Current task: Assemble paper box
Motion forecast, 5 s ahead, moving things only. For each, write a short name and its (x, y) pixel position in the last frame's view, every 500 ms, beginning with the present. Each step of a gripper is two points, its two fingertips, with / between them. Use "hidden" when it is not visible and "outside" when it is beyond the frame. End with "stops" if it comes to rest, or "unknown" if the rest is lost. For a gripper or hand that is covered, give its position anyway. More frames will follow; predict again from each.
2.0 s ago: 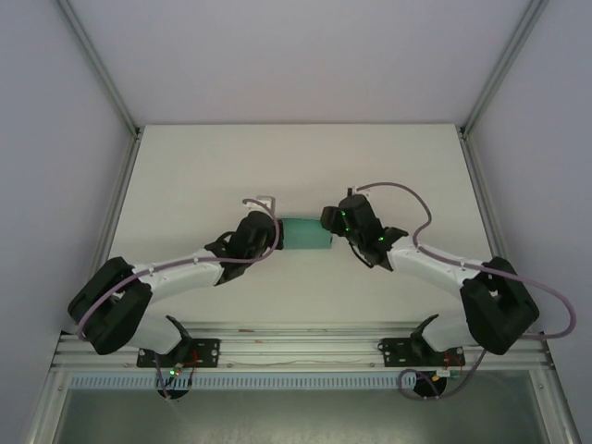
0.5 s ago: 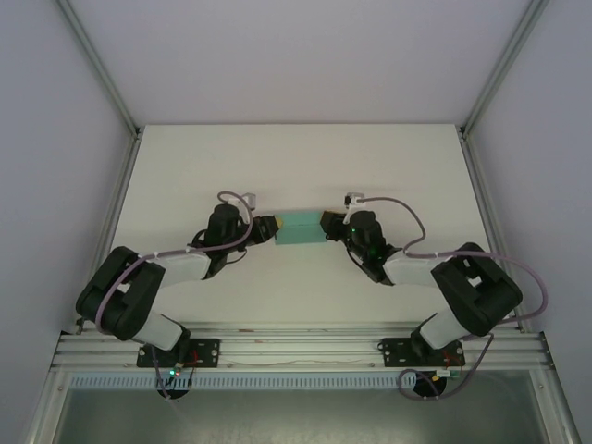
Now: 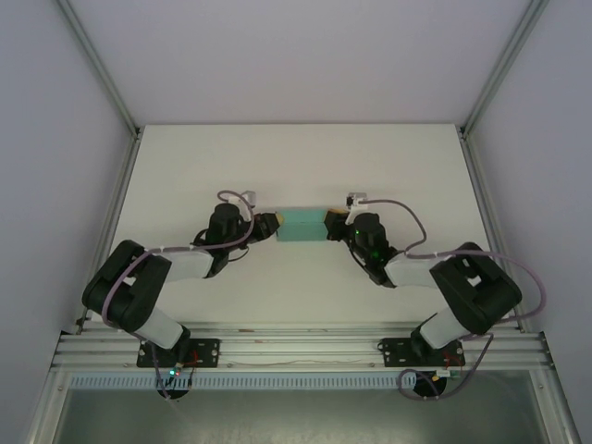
robot's left gripper: (280, 220)/(283, 219) (256, 204)/(284, 201) (256, 211)/(278, 209) (264, 217)/(274, 216) (271, 214)/(272, 214) (265, 212)/(275, 210) (249, 200)/(278, 199) (221, 205)/(253, 201) (224, 214)/(255, 210) (245, 212)/(274, 211) (247, 212)/(275, 213)
robot's right gripper: (323, 214)/(325, 214) (311, 209)/(332, 202) (317, 216)/(334, 210) (319, 220)/(327, 218) (320, 219)/(320, 219) (318, 216)/(321, 216) (306, 202)/(327, 196) (297, 221)/(308, 189) (296, 207)/(312, 177) (313, 208)/(332, 182) (315, 211)/(331, 184)

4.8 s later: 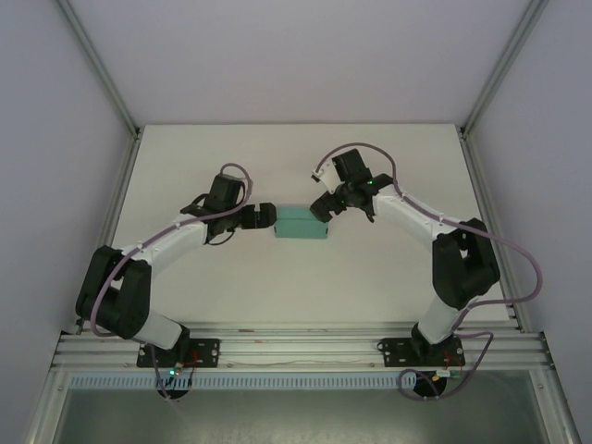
teal paper box: (301, 222) (301, 222) (301, 220) (302, 223) (304, 226) (305, 226) (307, 224) (315, 211) (321, 205) (322, 211) (324, 214)
robot's left gripper: (247, 213)/(275, 213) (248, 204)/(276, 205) (260, 210)/(278, 210) (261, 216)/(275, 215) (264, 214)/(281, 214) (263, 214)/(281, 214) (260, 214)/(281, 214) (226, 209)/(256, 207) (215, 219)/(247, 216) (217, 222)/(249, 219) (268, 231)/(292, 237)
robot's right gripper: (315, 211)/(332, 185) (314, 211)/(331, 184) (314, 210)/(331, 183) (314, 212)/(334, 188) (307, 219)/(326, 196) (306, 232)/(313, 204) (308, 233)/(309, 221) (319, 209)/(322, 196) (319, 222)/(321, 207) (323, 247)/(324, 216) (325, 197)/(345, 174)

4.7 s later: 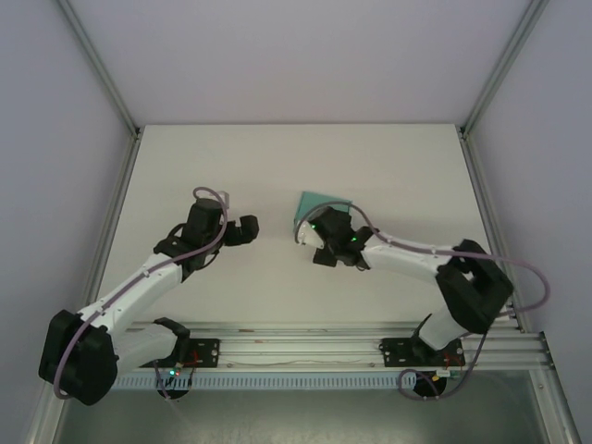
robot's left gripper: (225, 223)/(255, 222) (288, 237)/(308, 245) (304, 226)/(322, 234) (304, 220)/(322, 225) (309, 217)/(317, 217) (309, 214)/(320, 212) (305, 212)/(320, 207) (307, 212)/(316, 209) (308, 212)/(316, 209) (300, 217)/(316, 212) (296, 221)/(317, 216)
robot's right gripper: (319, 251)/(321, 219) (320, 185)/(339, 169) (310, 204)/(325, 193) (310, 205)/(319, 198) (310, 199)/(317, 193) (311, 196)/(317, 190) (311, 196)/(317, 191) (311, 196)/(317, 191) (311, 195)/(317, 191) (310, 201)/(316, 197) (305, 204)/(318, 198)

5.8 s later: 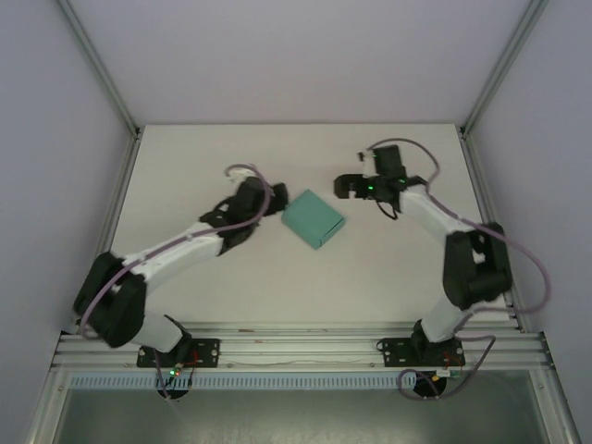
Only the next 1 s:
robot's left gripper: (250, 195)/(282, 188) (161, 206)/(194, 196) (165, 204)/(197, 196)
robot's right gripper: (334, 189)/(361, 181) (389, 195)/(421, 196) (391, 187)/(422, 190)

